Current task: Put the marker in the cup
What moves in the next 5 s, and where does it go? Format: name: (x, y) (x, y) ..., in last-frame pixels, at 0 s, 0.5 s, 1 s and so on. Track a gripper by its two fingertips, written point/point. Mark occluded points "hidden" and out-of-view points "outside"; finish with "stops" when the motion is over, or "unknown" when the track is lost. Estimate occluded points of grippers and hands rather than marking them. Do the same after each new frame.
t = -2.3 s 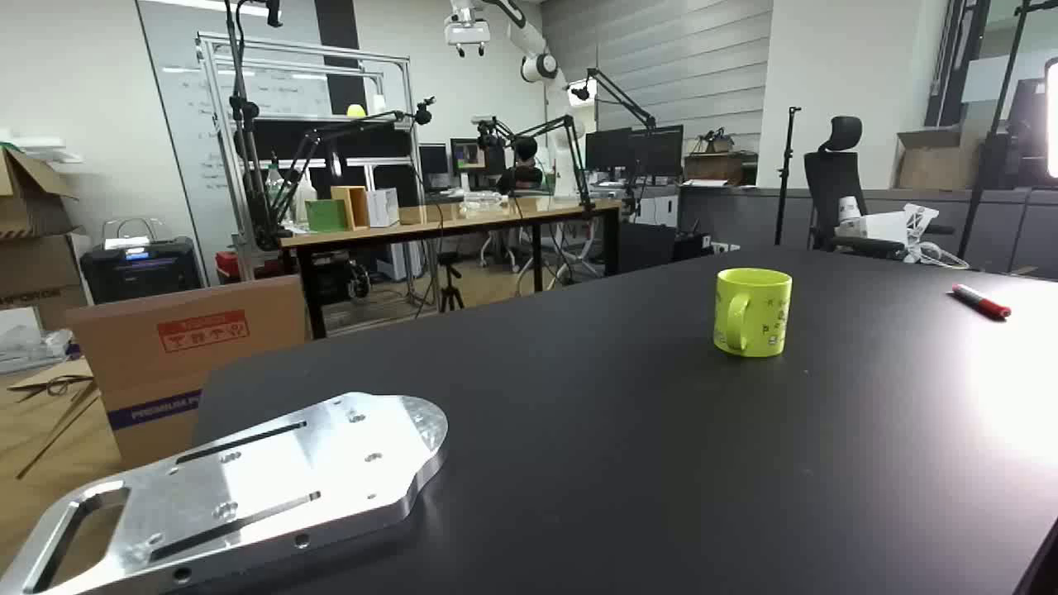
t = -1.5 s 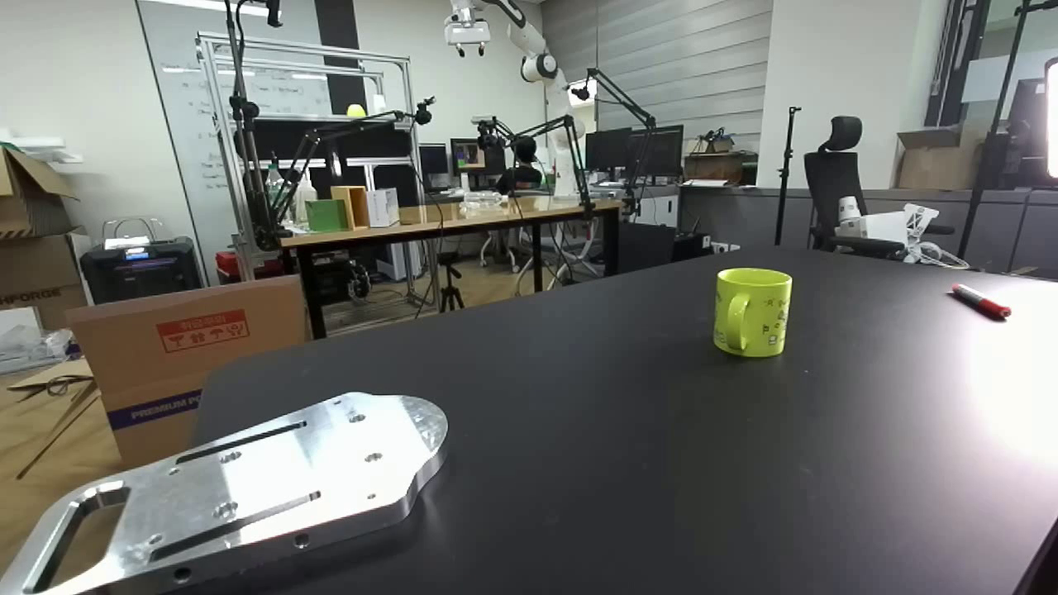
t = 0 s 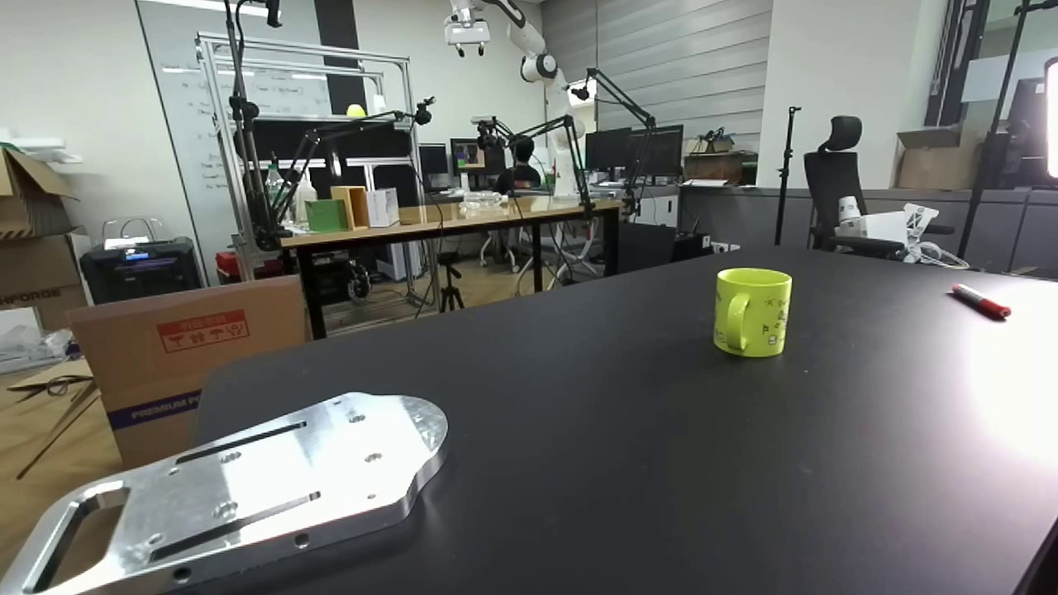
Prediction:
gripper: outside (1031, 47)/(963, 44) (1016, 149)/(948, 146) (1012, 160)/(945, 158) outside/(987, 250) outside/(989, 280) outside/(989, 282) outside/(988, 282) (1049, 286)/(977, 281) (1055, 286)/(983, 282) (1036, 292)/(966, 286)

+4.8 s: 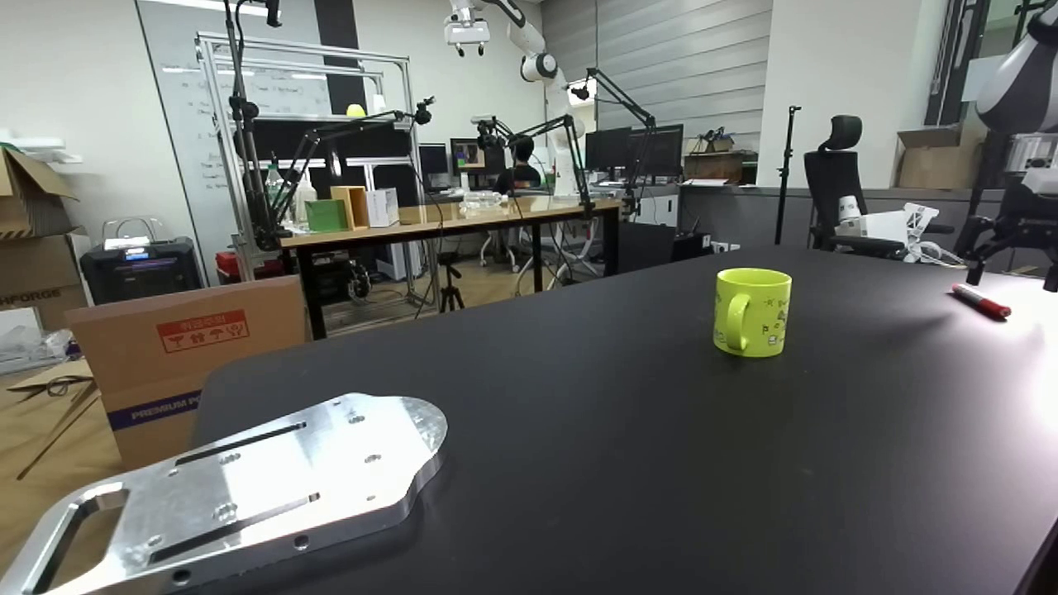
red marker: (980, 301) (980, 301) (991, 303) (989, 283) (976, 249) (961, 215) (942, 180) (939, 175) (846, 162) (770, 176) (763, 222)
gripper: (1048, 288)/(976, 283) (1029, 301)/(965, 296) (1020, 312)/(990, 311) (1026, 311)/(1006, 310) (1022, 257)/(997, 258) (964, 194)/(937, 199) (958, 155)/(929, 161) (958, 155)/(930, 161) (861, 144)/(838, 146) (778, 151)/(757, 152) (767, 207)/(747, 208)

